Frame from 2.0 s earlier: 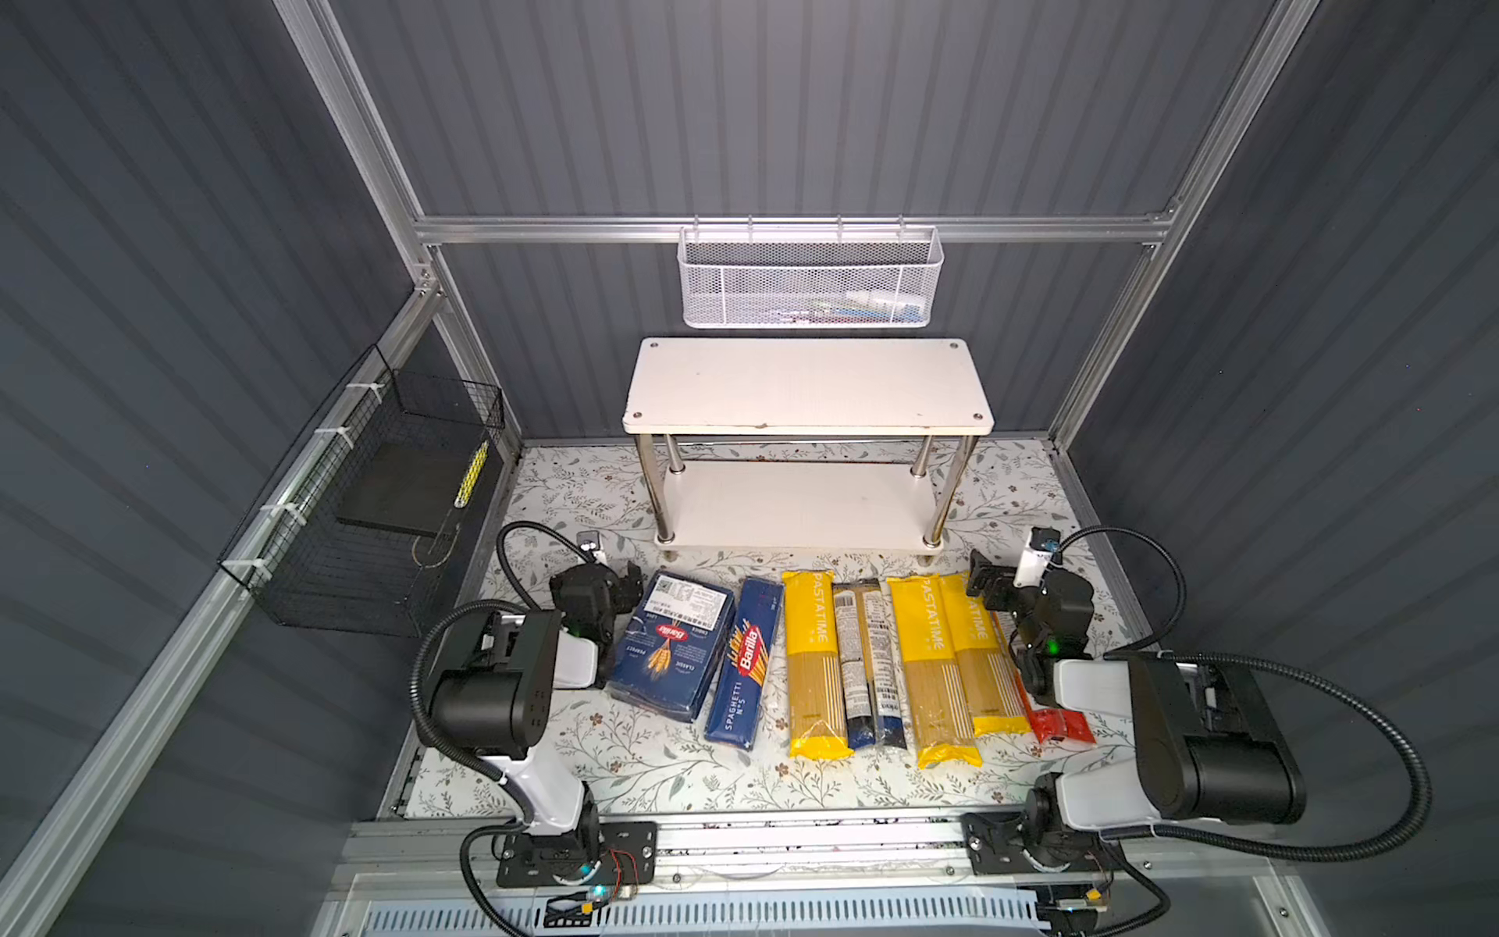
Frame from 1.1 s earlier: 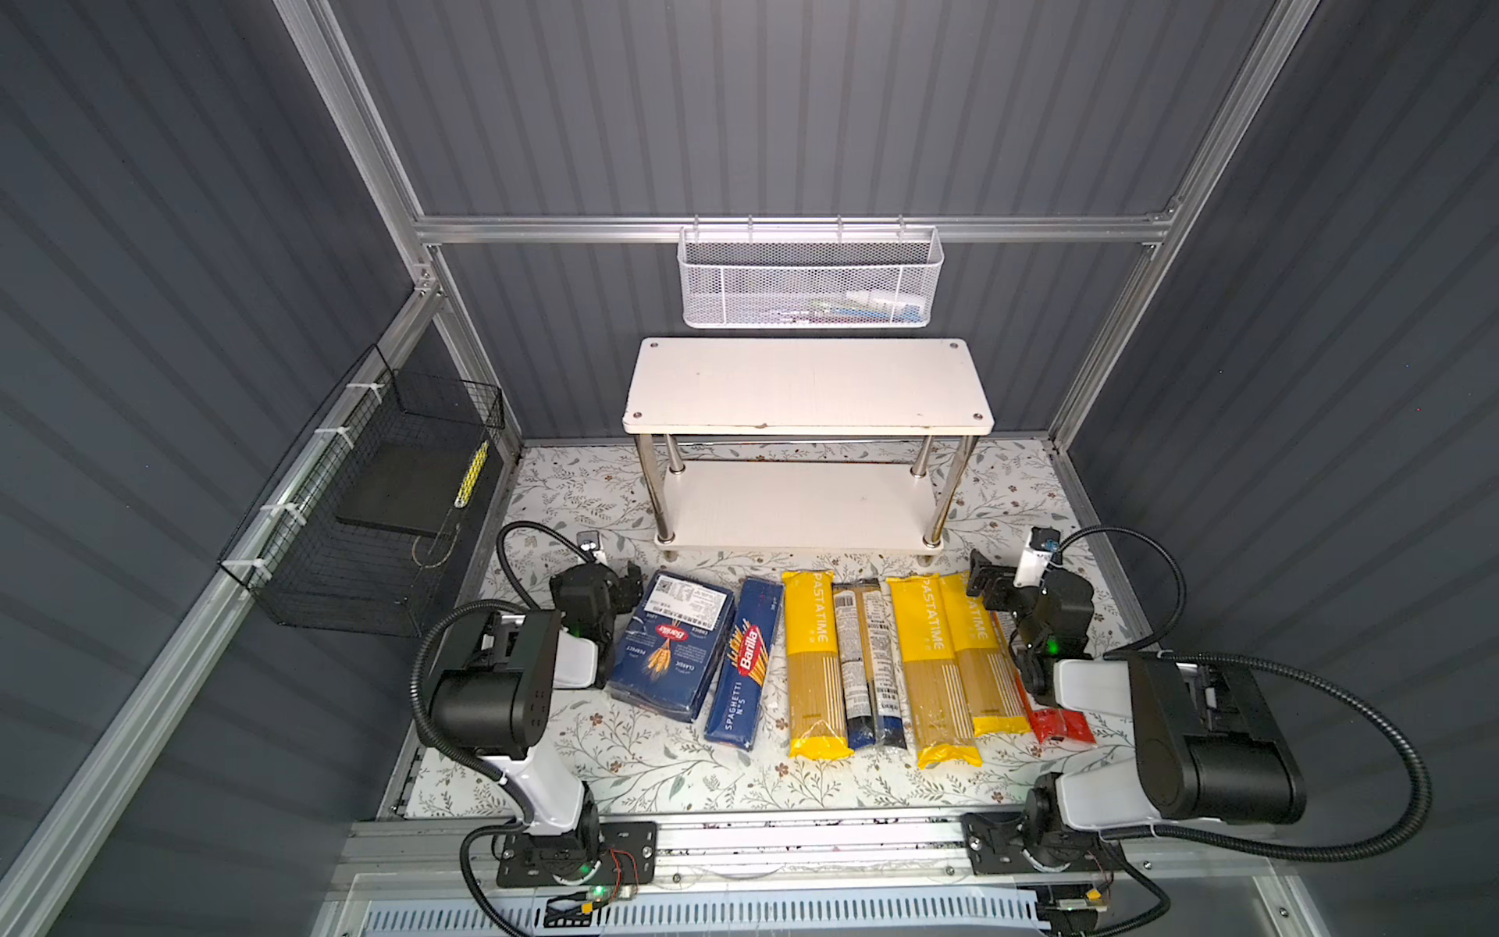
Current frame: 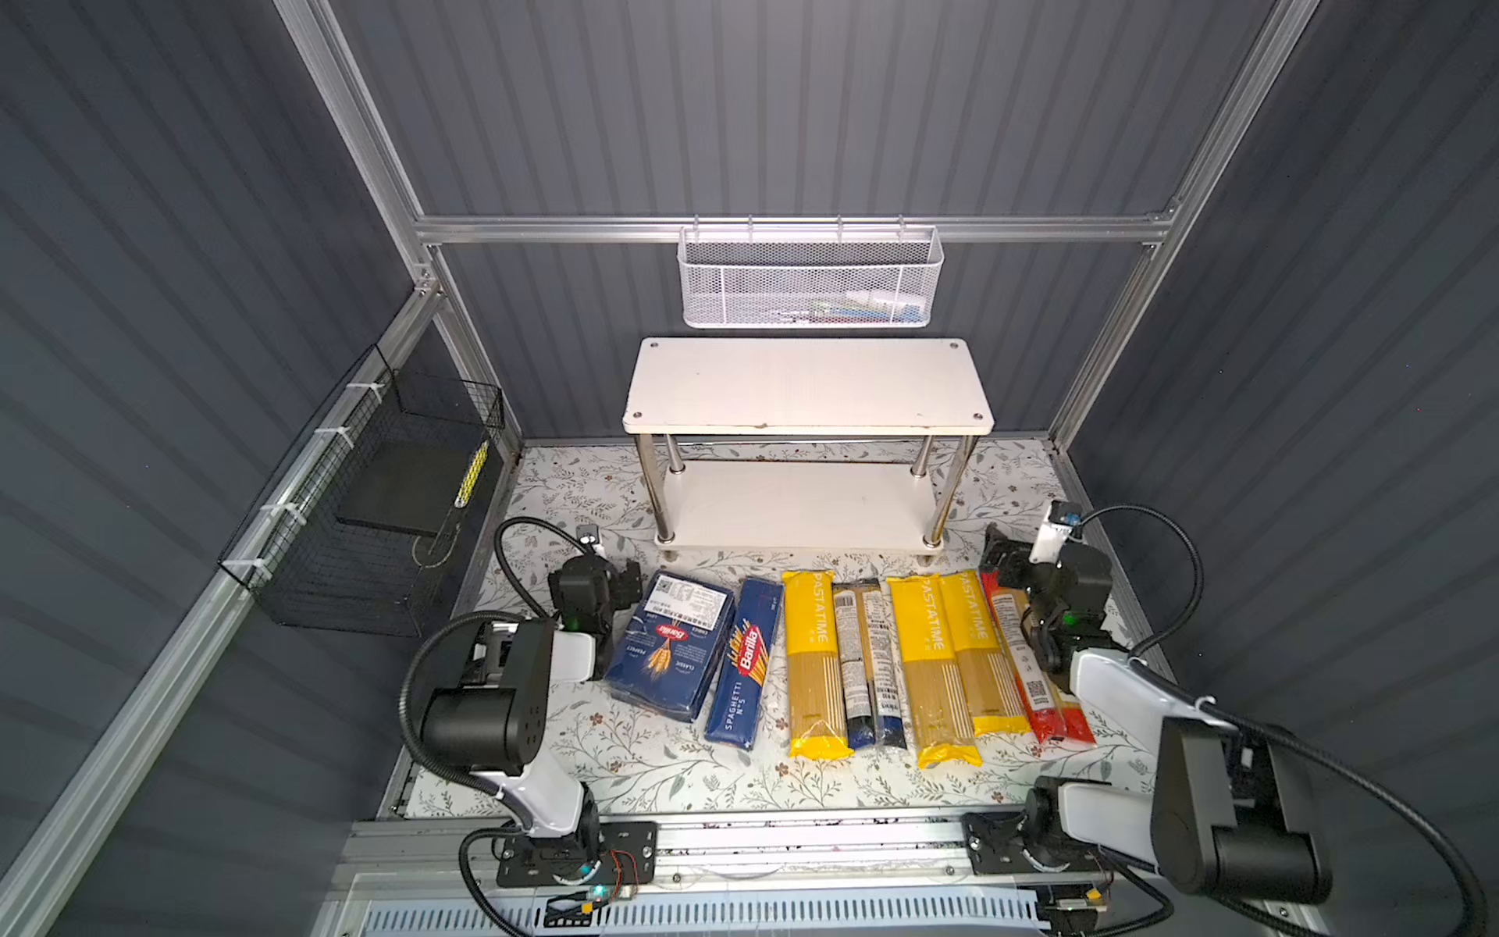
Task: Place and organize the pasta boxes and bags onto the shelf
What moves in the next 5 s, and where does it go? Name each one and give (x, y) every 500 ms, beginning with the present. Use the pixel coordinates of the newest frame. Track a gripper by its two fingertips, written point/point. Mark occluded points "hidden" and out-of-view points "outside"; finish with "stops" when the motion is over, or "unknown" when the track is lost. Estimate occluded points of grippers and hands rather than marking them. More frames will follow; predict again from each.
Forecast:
robot's left gripper: (572, 568)/(628, 562) (608, 543)/(664, 542) (626, 582)/(678, 586) stops
robot's right gripper: (987, 530)/(1045, 538) (939, 547)/(996, 555) (904, 614)/(958, 618) (910, 642)/(964, 651) (907, 656)/(961, 663) (900, 657)/(955, 664) (891, 660)/(945, 667) (900, 661)/(956, 666) (896, 652)/(953, 653) (895, 660)/(951, 660) (893, 670)/(947, 671)

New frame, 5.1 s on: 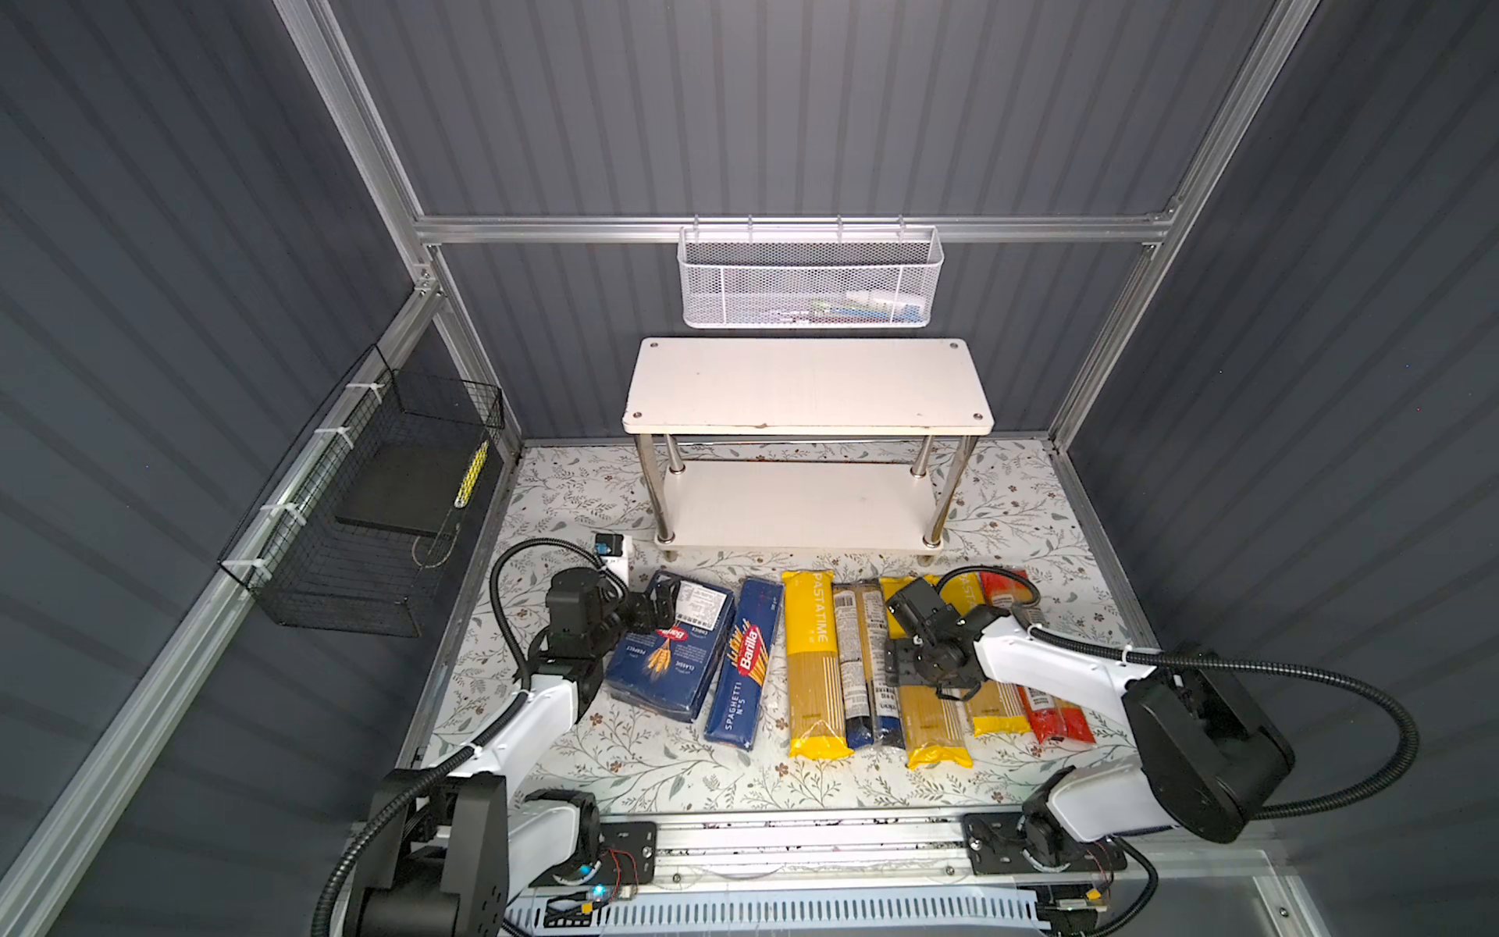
yellow spaghetti bag: (923, 670) (921, 670) (918, 669) (912, 668) (915, 668) (921, 672) (928, 673) (941, 641) (963, 597) (970, 587) (972, 573)
robot's right gripper: (892, 671)/(944, 672) (891, 670)/(947, 672) (884, 661)/(939, 665) (887, 661)/(932, 666) (894, 662)/(929, 666) (908, 666)/(931, 669) (914, 665)/(934, 666) (925, 629)/(943, 630) (946, 581)/(965, 580) (954, 571)/(972, 569) (955, 559)/(971, 557)

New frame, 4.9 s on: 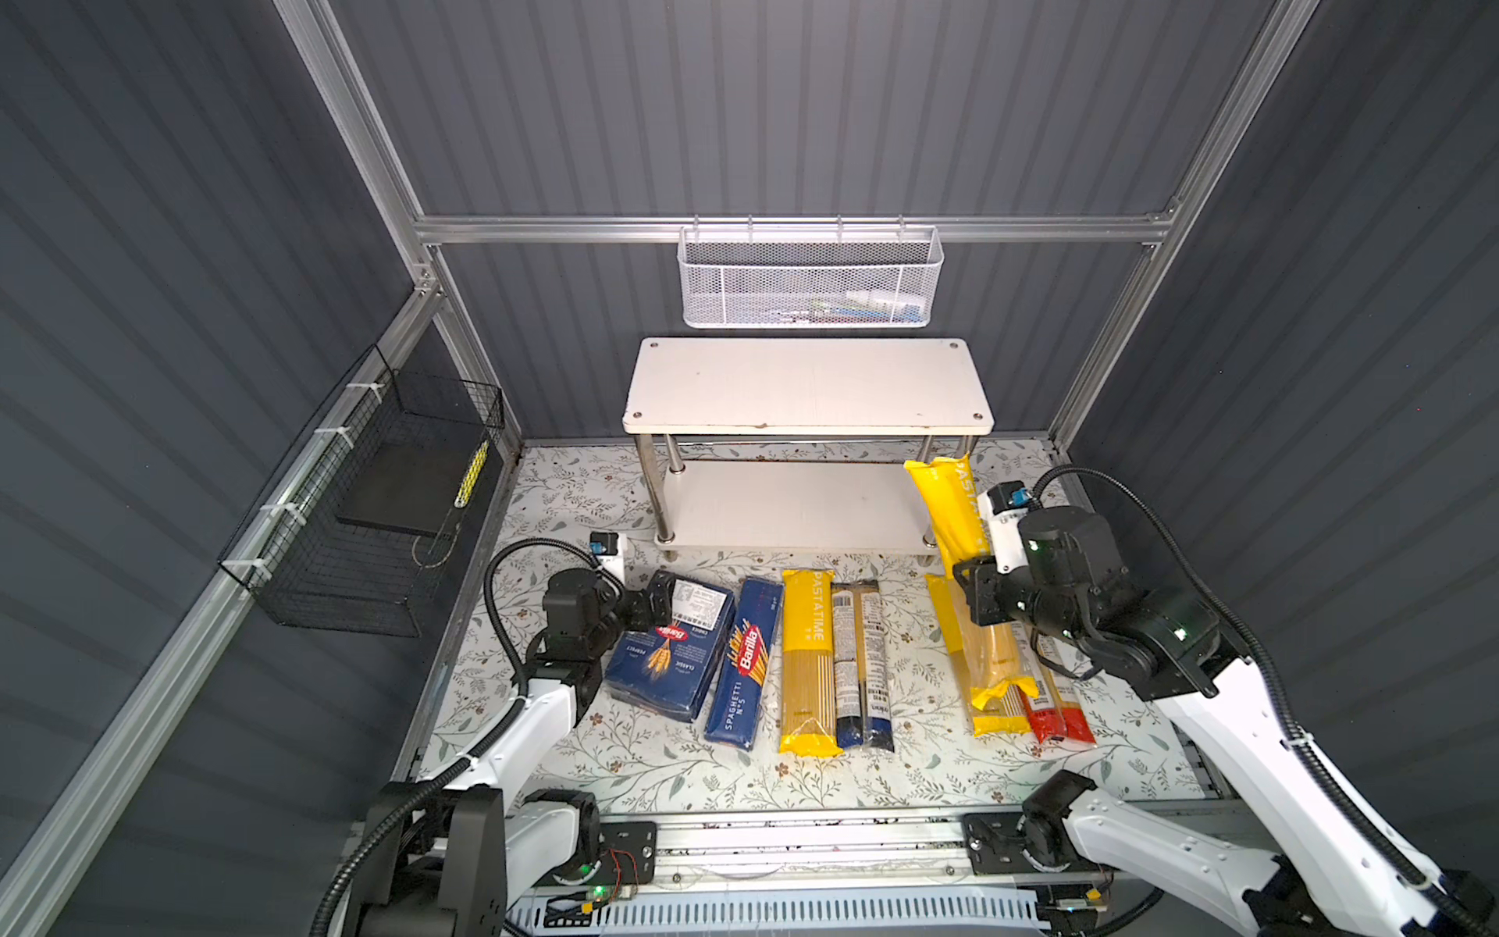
yellow spaghetti bag: (972, 583) (970, 534) (970, 476) (956, 422) (951, 393) (959, 381) (955, 389) (950, 397) stops
robot's right gripper: (956, 569)/(971, 567) (954, 525)/(970, 523) (955, 466)/(970, 466) (940, 412)/(954, 413) (935, 387)/(947, 390) (946, 373)/(961, 378) (946, 358)/(969, 367) (956, 364)/(998, 374) (968, 483)/(1010, 475) (960, 514)/(995, 510) (946, 504)/(981, 504)

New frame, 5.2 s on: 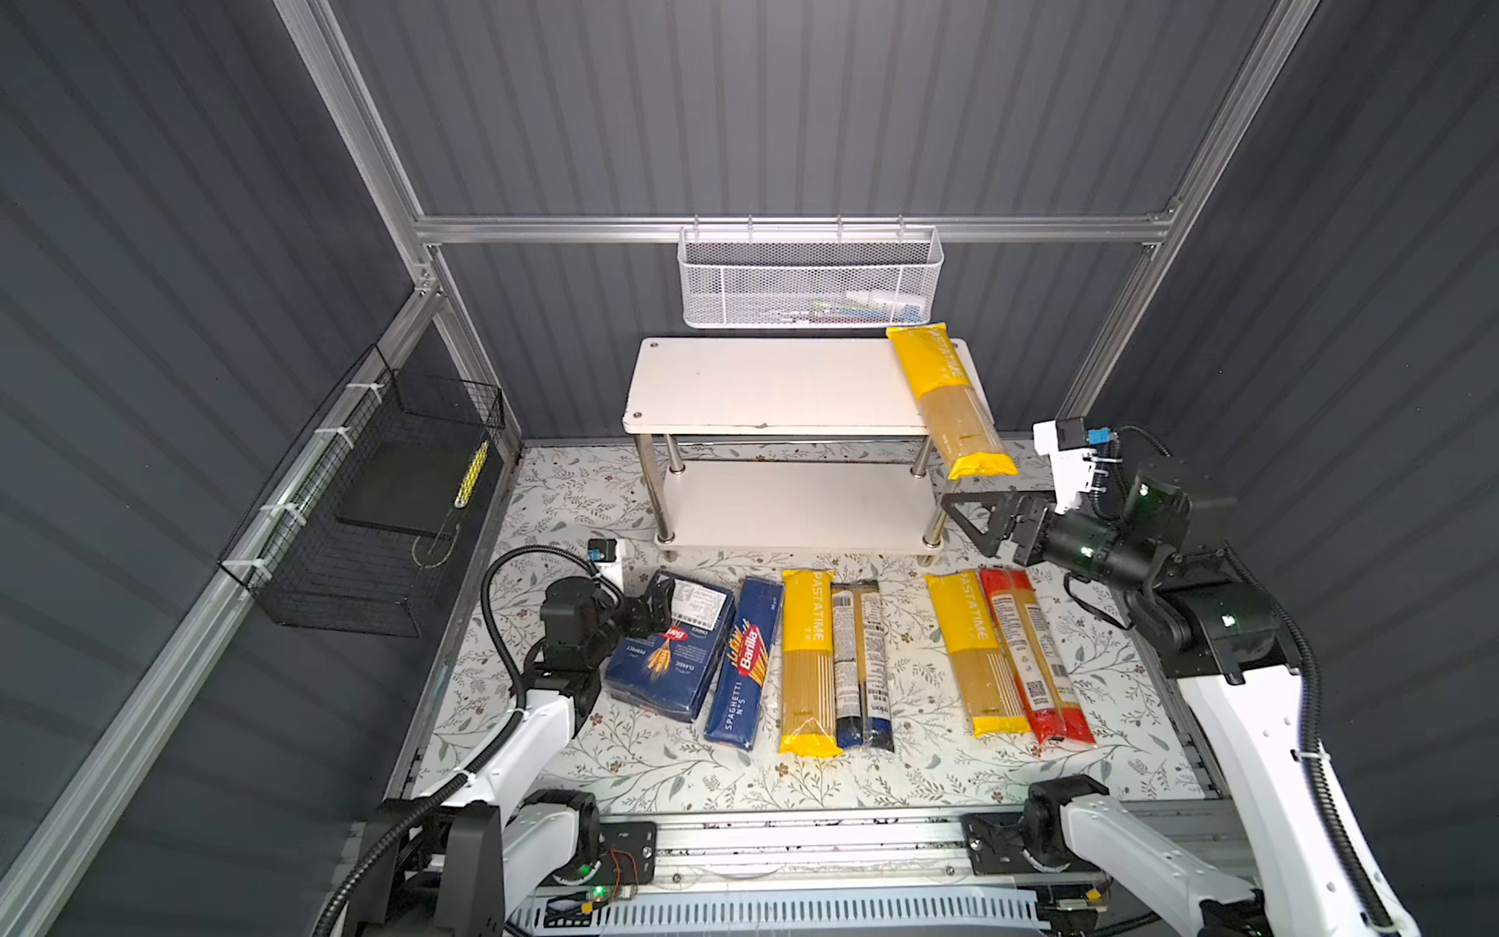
robot's right gripper: (943, 499)/(979, 499) (934, 479)/(970, 480) (909, 467)/(944, 468) (896, 450)/(932, 450) (898, 454)/(935, 451) (930, 530)/(971, 520) (945, 609)/(1003, 622) (951, 621)/(1012, 641) (946, 616)/(1008, 632) stops

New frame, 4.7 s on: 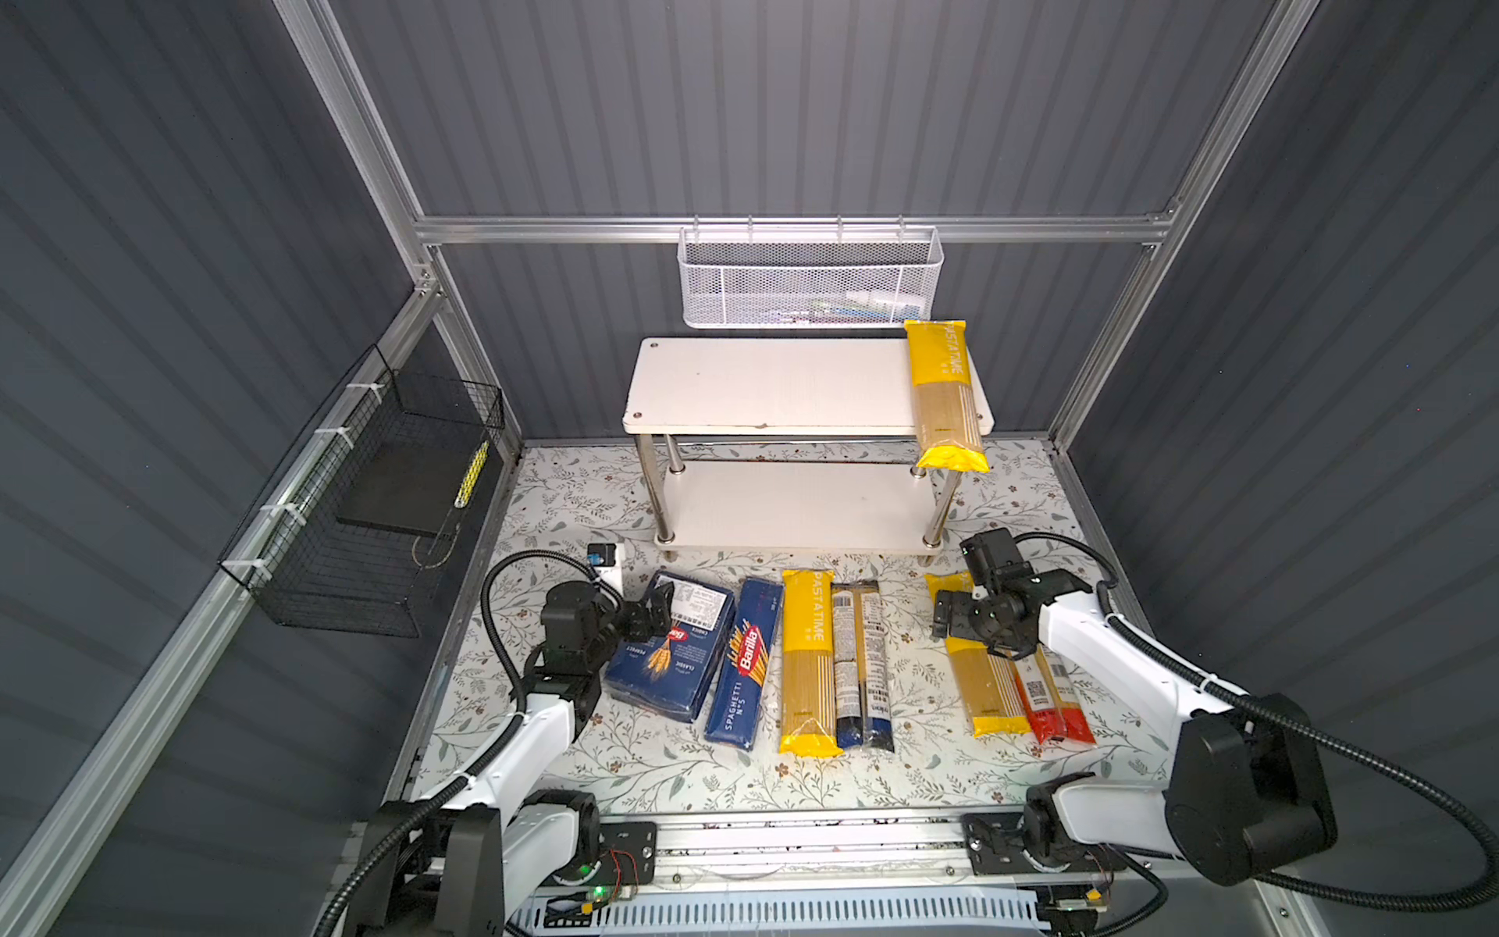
yellow spaghetti bag: (979, 654) (979, 654) (979, 654) (975, 653) (953, 649) stops
robot's right gripper: (940, 623)/(1001, 634) (937, 622)/(997, 634) (929, 630)/(987, 643) (922, 630)/(978, 645) (904, 626)/(954, 643) (928, 634)/(986, 652) (933, 651)/(991, 672) (925, 644)/(984, 661) (922, 650)/(981, 664) stops

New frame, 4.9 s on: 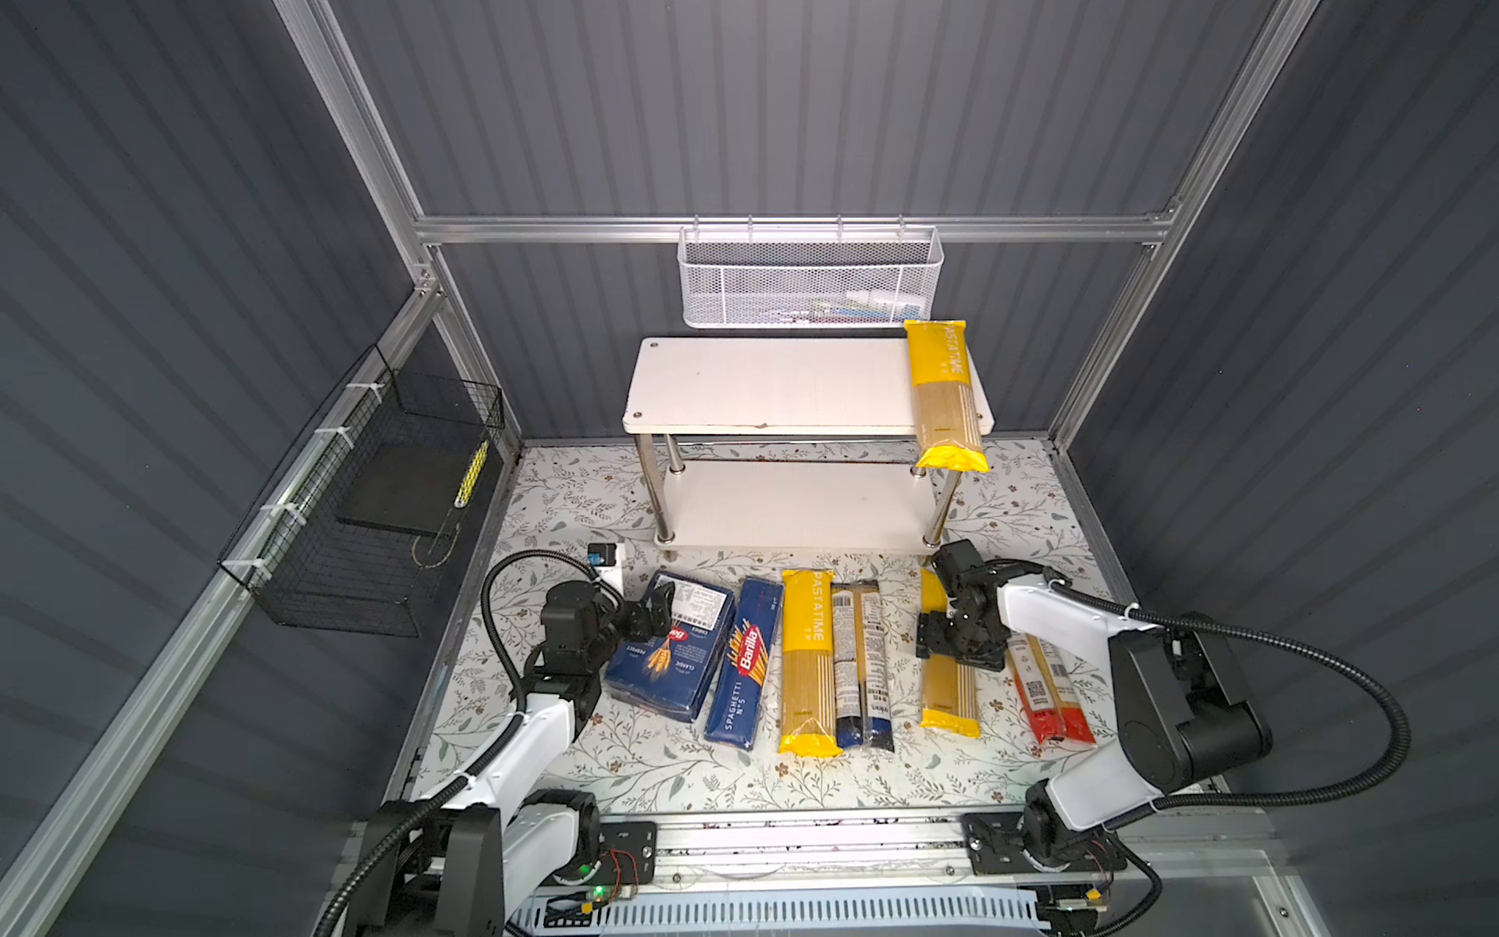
yellow spaghetti bag: (946, 654) (946, 651) (946, 649) (946, 654) (921, 644) (887, 630) (871, 609) (873, 558) (876, 483) (871, 421) (868, 392)
robot's left gripper: (618, 583)/(672, 586) (618, 583)/(672, 586) (618, 583)/(672, 586) (618, 583)/(672, 586) (648, 581)/(695, 589) stops
robot's right gripper: (923, 655)/(973, 664) (926, 655)/(965, 663) (931, 655)/(958, 660) (932, 659)/(955, 664) (919, 655)/(937, 659) (872, 634)/(887, 633) (861, 611)/(876, 608) (862, 564)/(878, 560) (855, 498)/(872, 495) (850, 426)/(867, 425) (857, 403)/(874, 403)

